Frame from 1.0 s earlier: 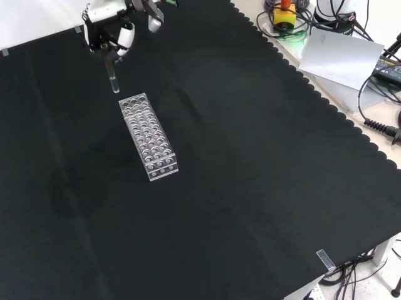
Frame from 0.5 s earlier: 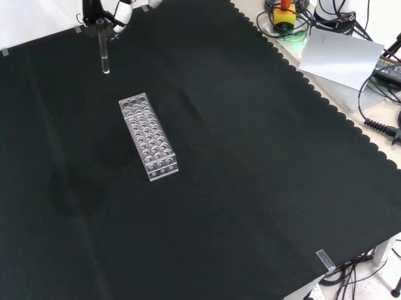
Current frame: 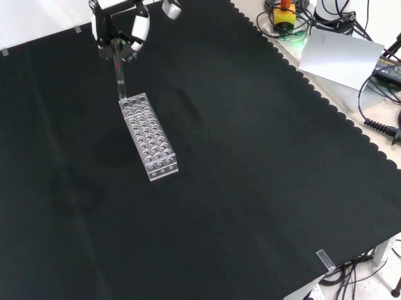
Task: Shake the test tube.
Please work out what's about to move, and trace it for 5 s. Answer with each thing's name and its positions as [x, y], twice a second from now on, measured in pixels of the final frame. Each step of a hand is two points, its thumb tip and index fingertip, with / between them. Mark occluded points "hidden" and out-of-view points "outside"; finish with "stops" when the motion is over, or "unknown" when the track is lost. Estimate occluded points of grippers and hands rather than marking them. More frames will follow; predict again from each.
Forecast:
clear test tube: [119, 70] [132, 85] [124, 59] [118, 21] [117, 27] [120, 48] [125, 60] [129, 66] [123, 42] [117, 19] [118, 49]
robot hand: [122, 51]/[110, 52] [135, 64]/[123, 66] [128, 42]/[116, 43] [122, 7]/[110, 7] [120, 12]/[108, 12] [123, 31]/[111, 31] [128, 43]/[116, 44] [131, 47]/[119, 49] [125, 25]/[114, 26] [120, 3]/[109, 3] [121, 32]/[108, 32]

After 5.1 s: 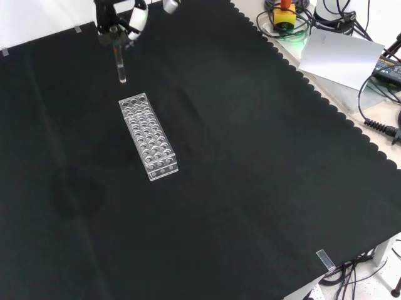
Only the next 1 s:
clear test tube: [118, 55] [126, 77] [125, 71]
robot hand: [121, 37]/[108, 38] [128, 58]/[116, 60] [127, 54]/[115, 55]

